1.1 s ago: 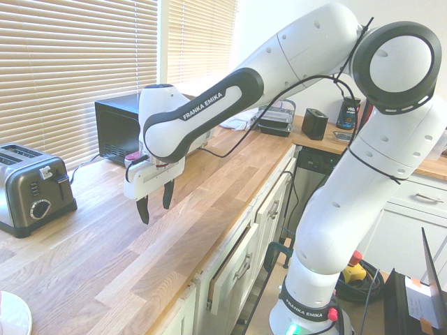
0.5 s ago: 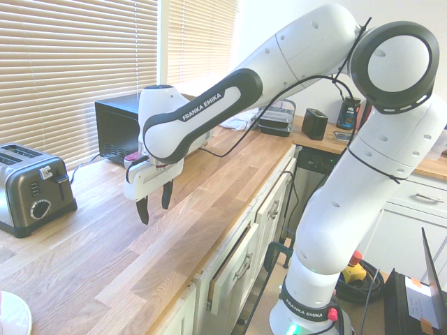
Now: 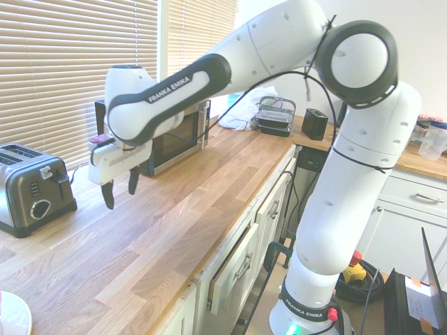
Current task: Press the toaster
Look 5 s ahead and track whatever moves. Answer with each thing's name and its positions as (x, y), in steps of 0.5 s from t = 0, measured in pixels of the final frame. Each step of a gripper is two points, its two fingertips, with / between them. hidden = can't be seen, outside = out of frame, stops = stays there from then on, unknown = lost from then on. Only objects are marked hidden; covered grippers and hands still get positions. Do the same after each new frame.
black toaster lever: (62, 179) (62, 179) (62, 179) (62, 179) (62, 179) (61, 179) (62, 179) (62, 179) (63, 183) (64, 188) (64, 193)
robot gripper: (111, 209)/(131, 194) (59, 180)/(84, 166) (45, 174)/(71, 163) (40, 173)/(67, 162) (45, 174)/(64, 166) (52, 174)/(60, 171) (56, 175)/(59, 174) (58, 178)/(60, 176) (60, 182)/(62, 180) (62, 186)/(65, 185) (64, 191)/(66, 189)

